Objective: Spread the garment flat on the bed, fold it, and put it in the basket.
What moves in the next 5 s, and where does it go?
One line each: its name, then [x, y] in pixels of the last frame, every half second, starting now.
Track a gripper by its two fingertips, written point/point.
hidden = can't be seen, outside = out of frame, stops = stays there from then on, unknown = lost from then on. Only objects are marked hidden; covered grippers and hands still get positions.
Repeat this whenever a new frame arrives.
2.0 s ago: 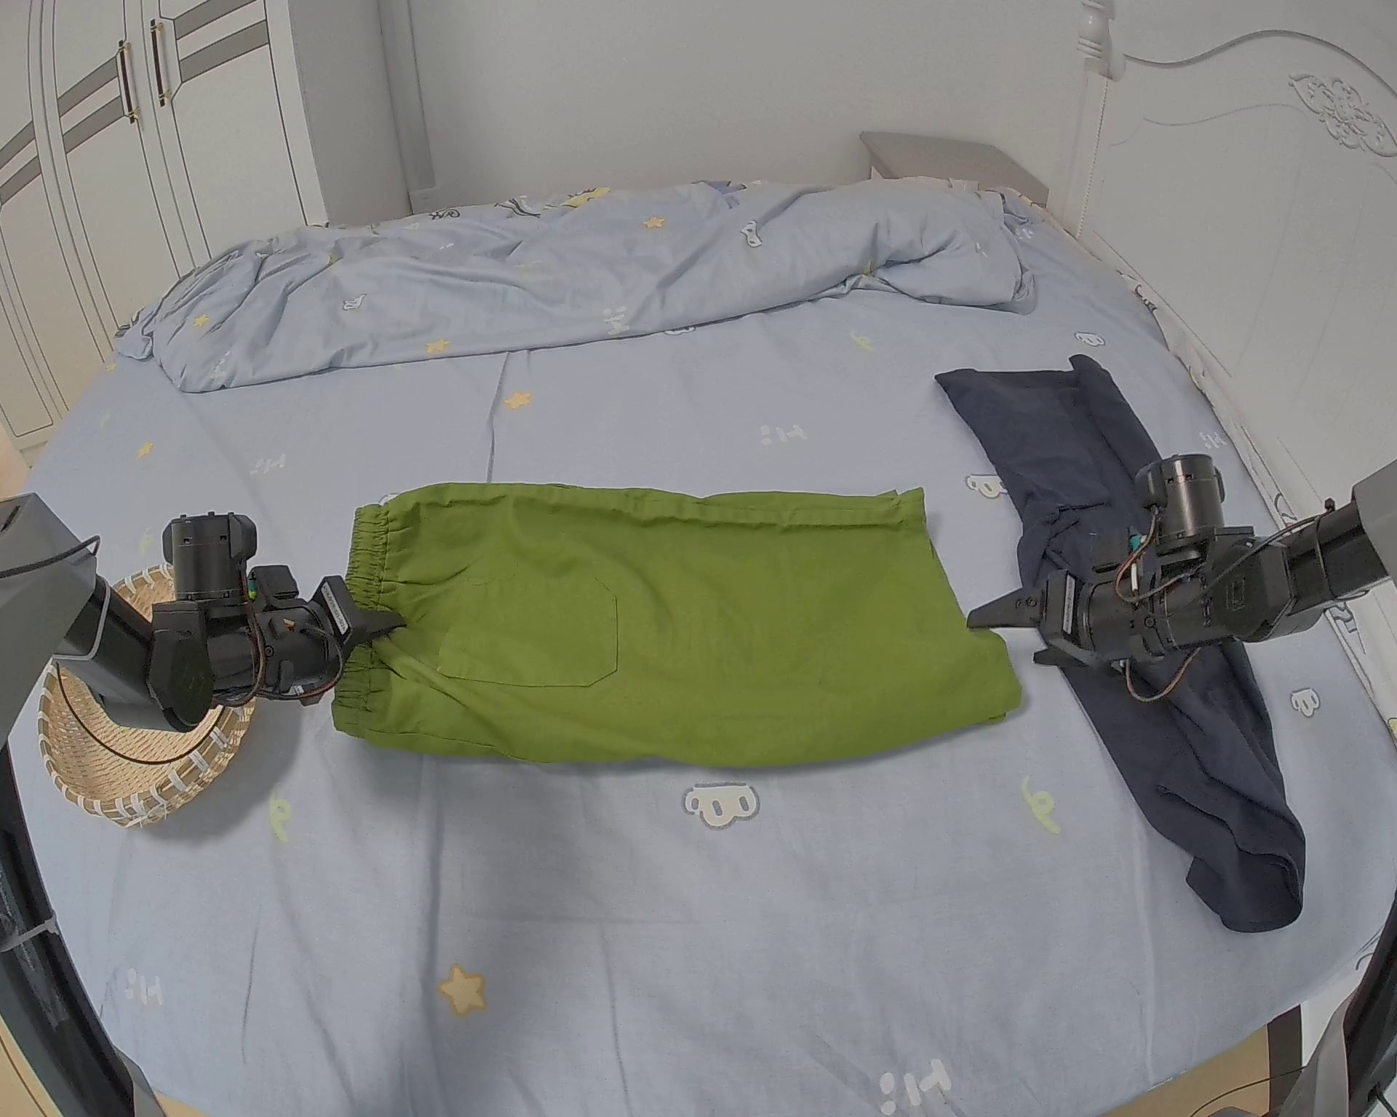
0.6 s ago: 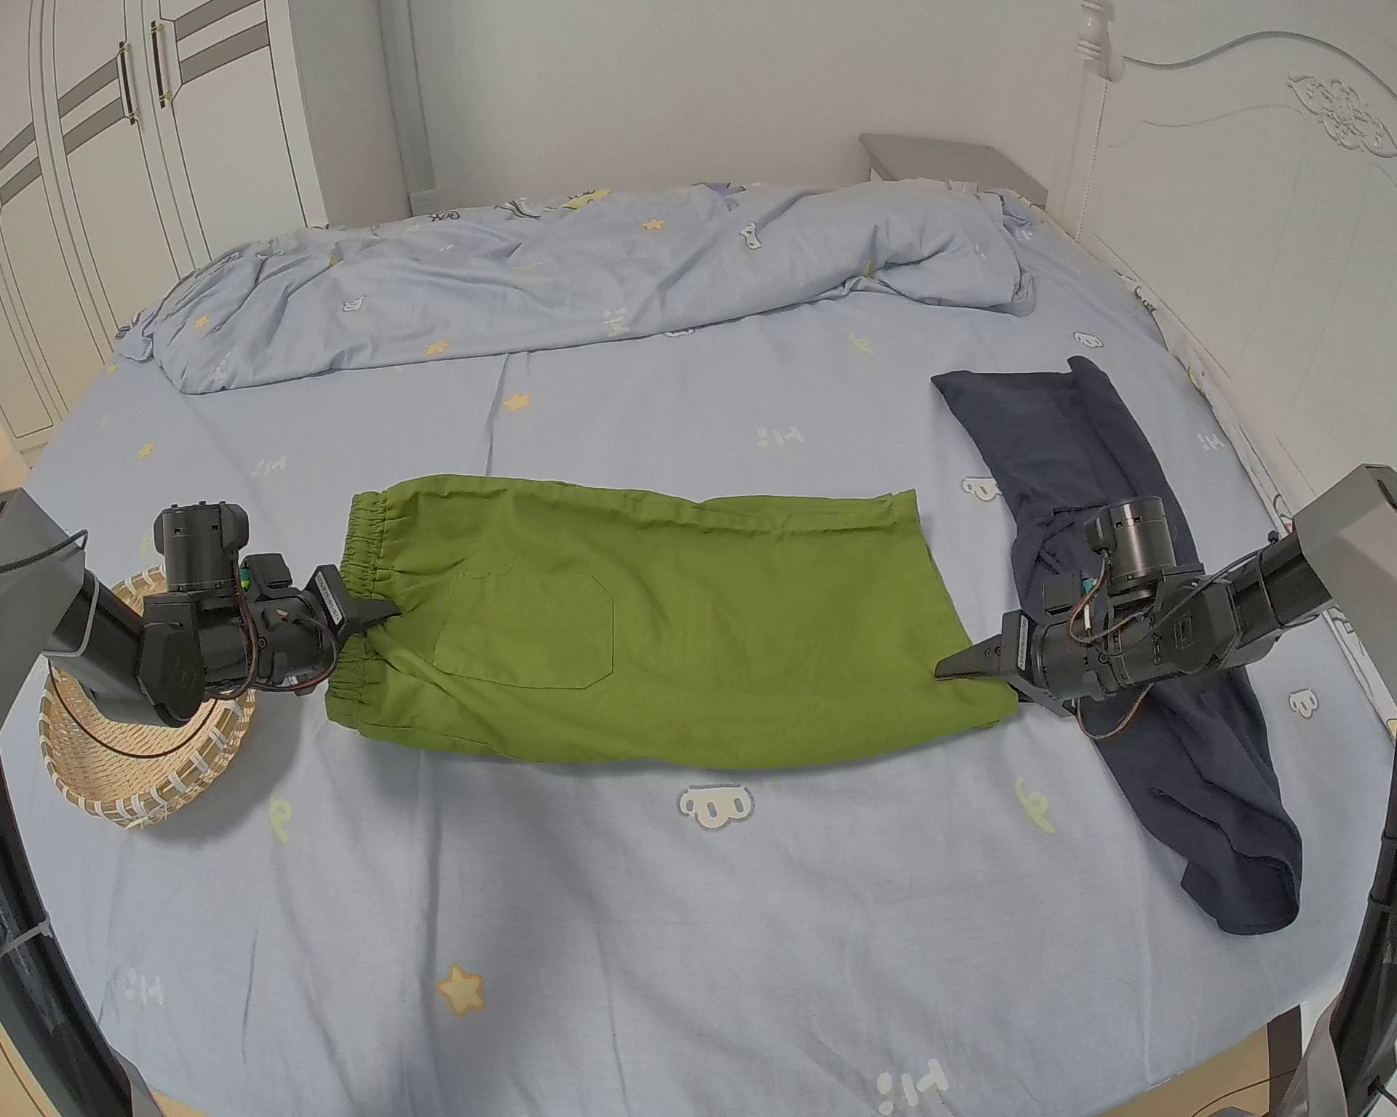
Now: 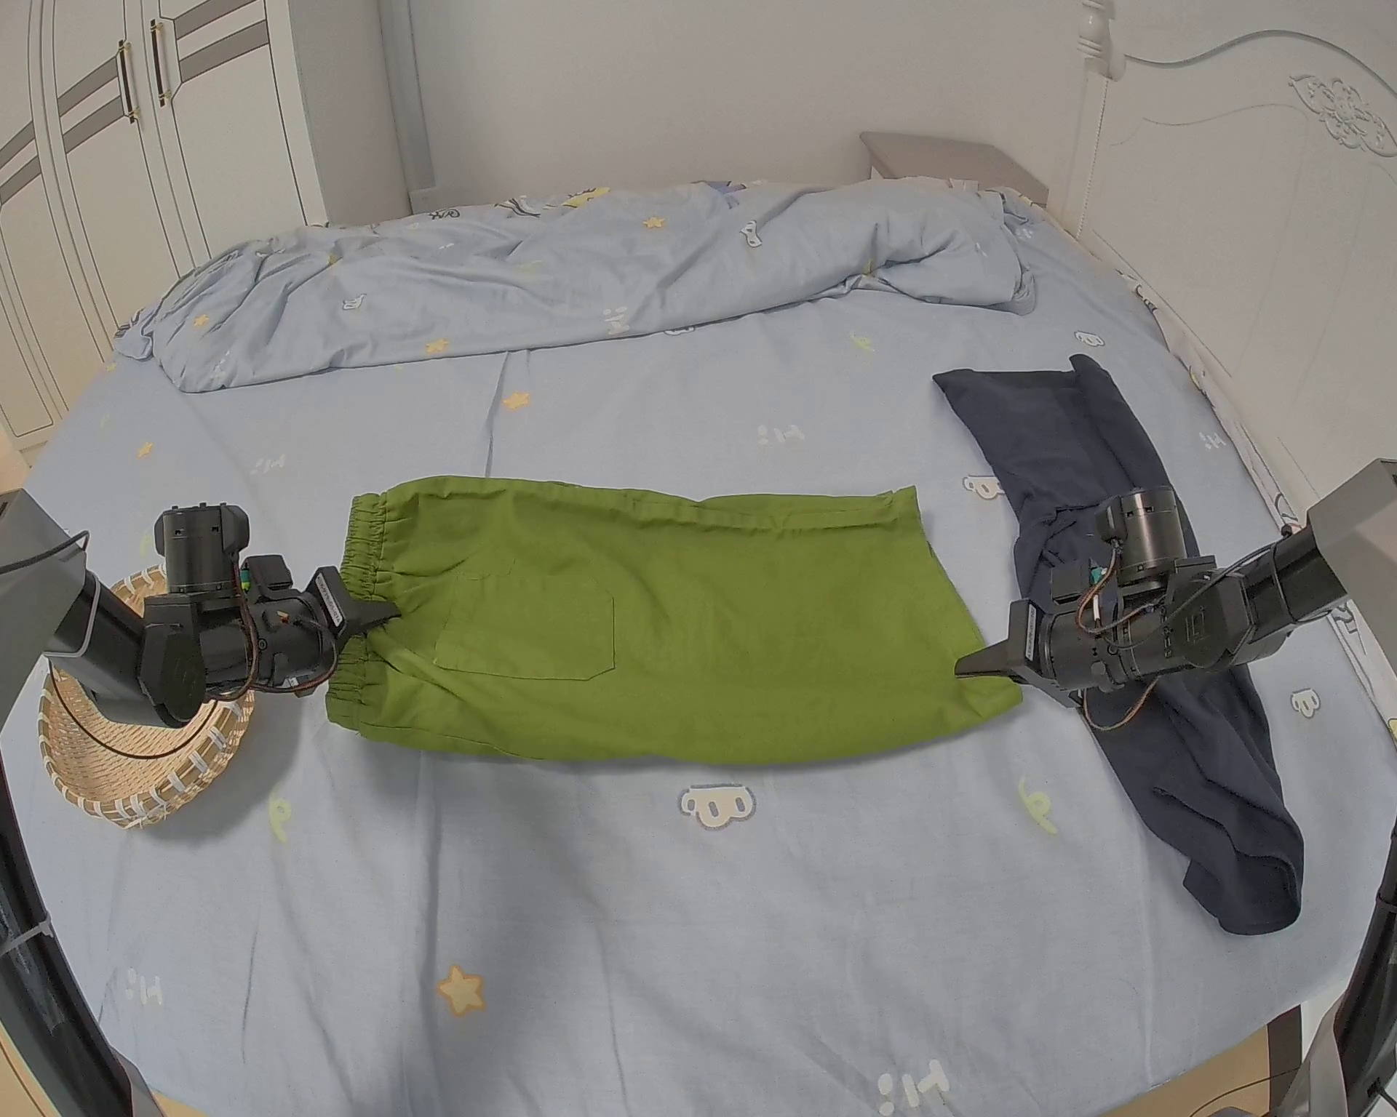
green shorts: [661, 624] [659, 681] [654, 817] [637, 902] [615, 908] [634, 907] [690, 906] [746, 906] [768, 908] stops
robot's left gripper: [386, 618]/[394, 607] [368, 676]/[377, 666] [327, 836]/[338, 831] [314, 910]/[325, 906] [273, 895]/[284, 891] [266, 837]/[280, 832] [454, 754]/[479, 752] [743, 761]/[781, 754] [846, 788]/[1011, 728] [597, 787]/[718, 715] [478, 783]/[562, 718]
robot's right gripper: [959, 669]/[966, 673] [975, 712]/[982, 716] [999, 901]/[1007, 902] [959, 967]/[1018, 963] [952, 960]/[1030, 956] [957, 861]/[1036, 868] [975, 825]/[1052, 837] [987, 817]/[1064, 831] [1001, 805]/[1075, 823] [978, 796]/[1052, 813] [880, 897]/[963, 900]

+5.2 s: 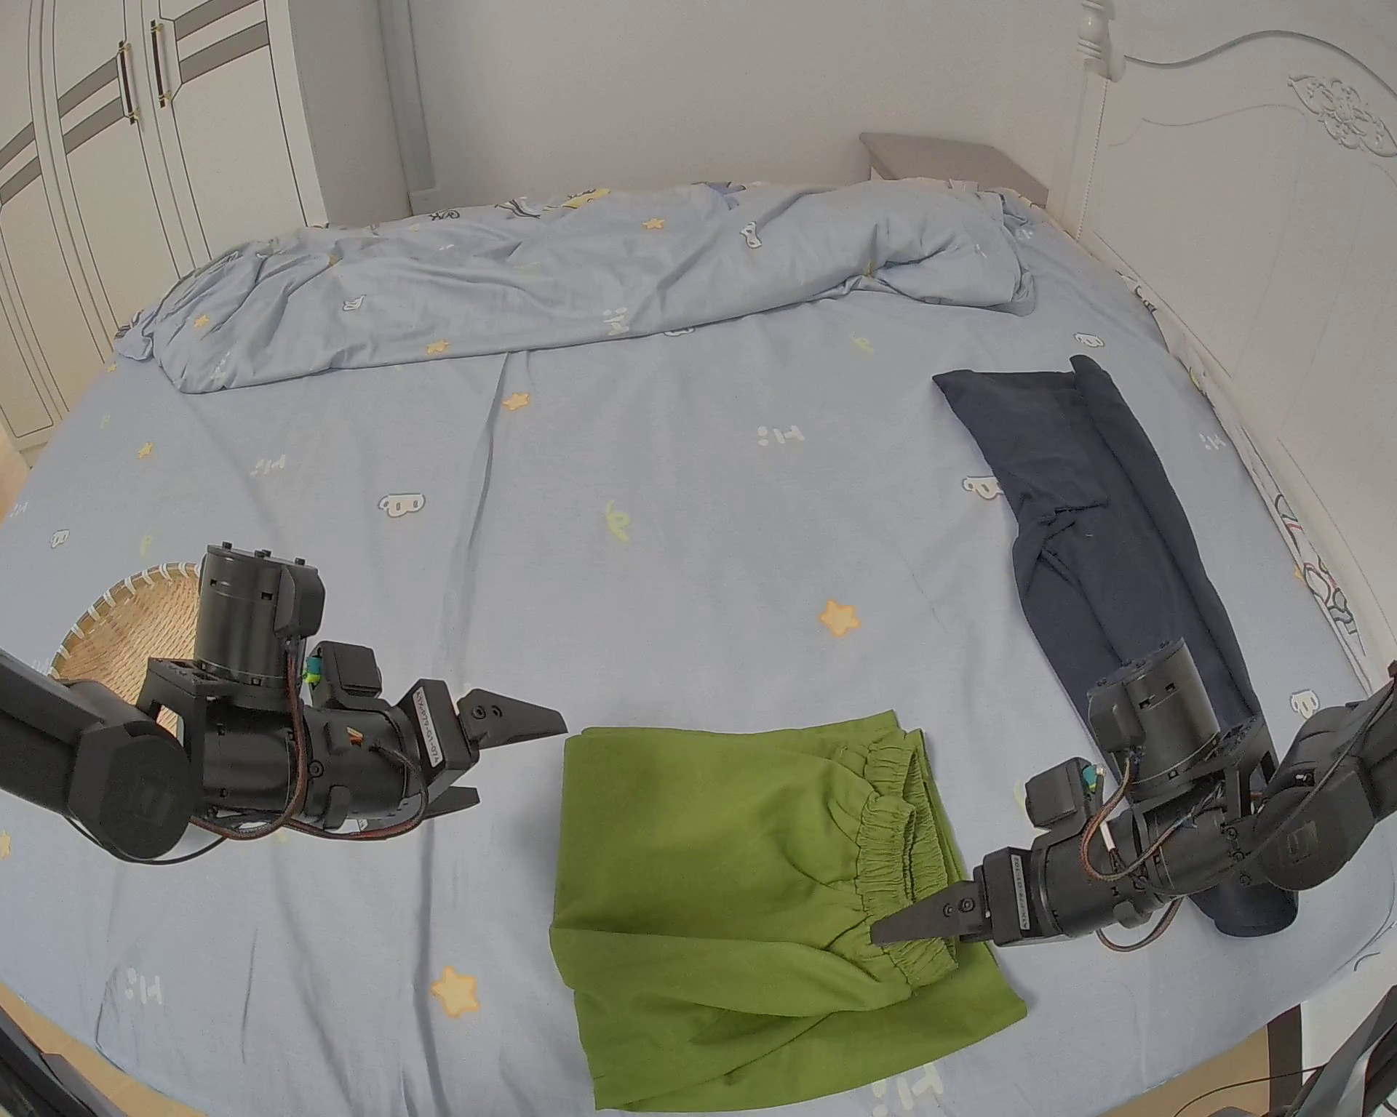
green shorts: [768, 914] [768, 914] [779, 912] [812, 897] [810, 903] [808, 903] [814, 903] [747, 905] [541, 872] [466, 845] [448, 849]
robot's left gripper: [477, 785]/[560, 721] [479, 787]/[562, 724] [476, 789]/[560, 725] [526, 853]/[609, 798] [595, 916]/[686, 877] [638, 919]/[728, 887] [700, 908]/[767, 878] [639, 897]/[648, 894] [437, 831]/[446, 828] [401, 809]/[410, 806] [407, 823]/[416, 822]
robot's right gripper: [876, 932]/[962, 932] [853, 948]/[938, 950] [904, 939]/[915, 940] [981, 893]/[991, 895] [970, 917]/[999, 922] [943, 915]/[1019, 929] [947, 906]/[1023, 921] [950, 892]/[1025, 910] [957, 877]/[1030, 896] stops

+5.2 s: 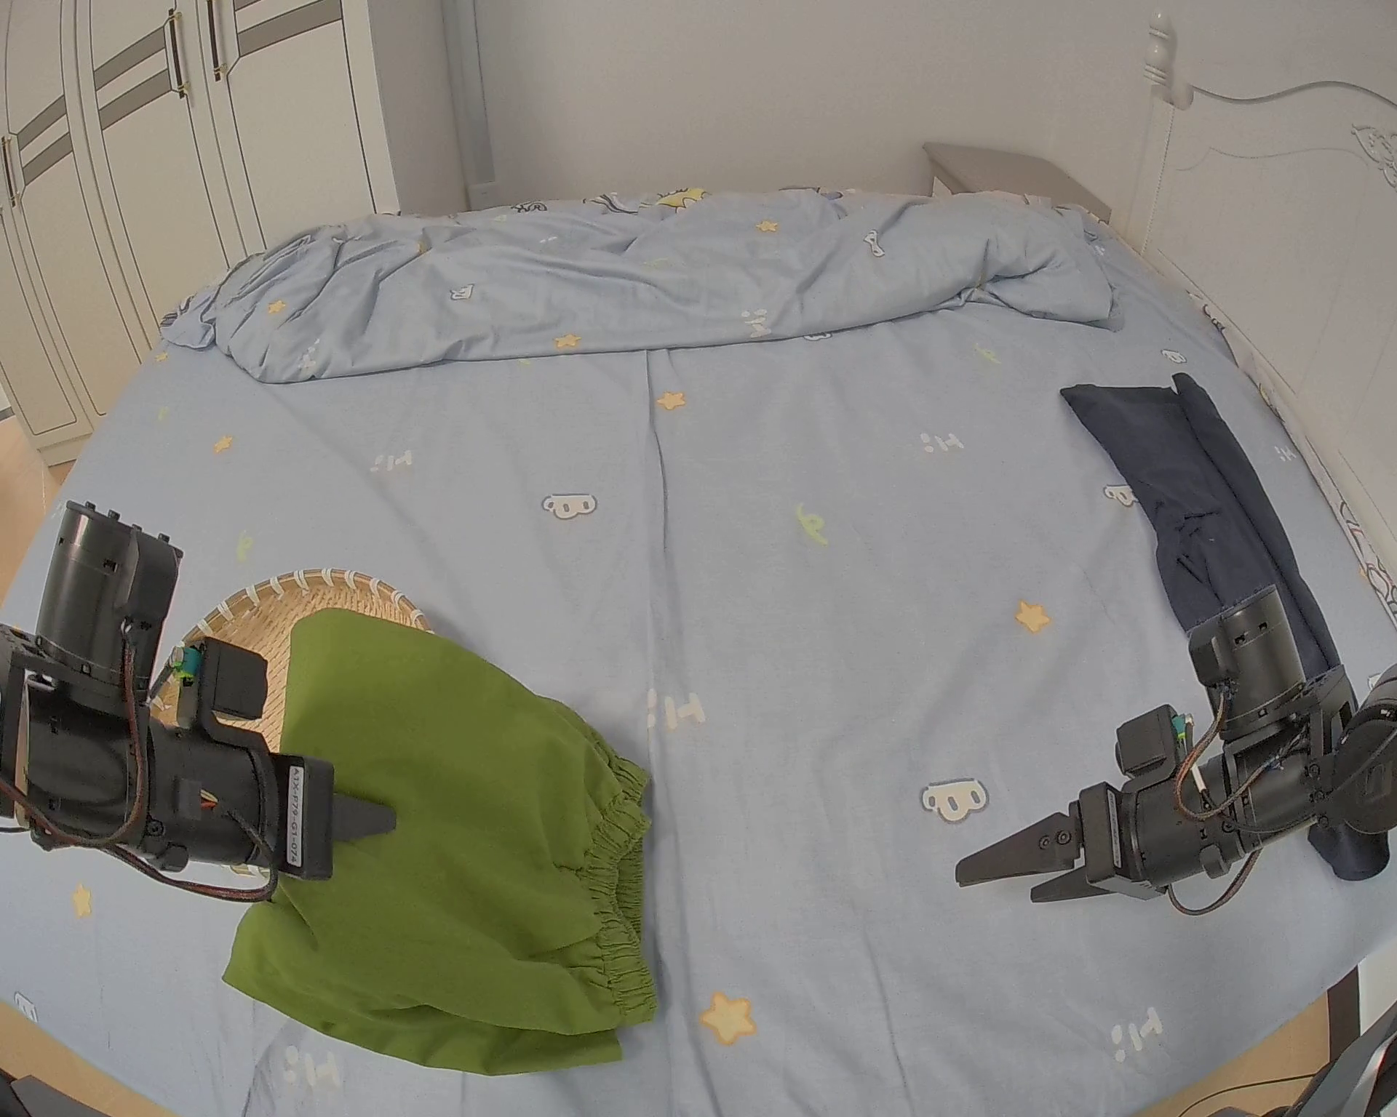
green shorts: [441, 851] [381, 702] [308, 611] [298, 657] [289, 702] [279, 748] stops
robot's left gripper: [382, 810]/[392, 812] [346, 671]/[358, 678] [224, 546]/[233, 547] [208, 670]/[216, 670] [231, 766]/[255, 761] [145, 670]/[218, 647] [69, 596]/[145, 584] [14, 782]/[87, 852] [129, 1000]/[227, 1106] [104, 979]/[202, 1057] [55, 929]/[153, 983]
robot's right gripper: [961, 874]/[1034, 892] [963, 874]/[1035, 892] [962, 874]/[1034, 892] [959, 878]/[1032, 894] [954, 887]/[1028, 900] [955, 884]/[1029, 897] [1051, 873]/[1124, 845] [1303, 940]/[1360, 873] [1290, 1050]/[1361, 967] [1300, 938]/[1371, 870] [1295, 934]/[1370, 892]

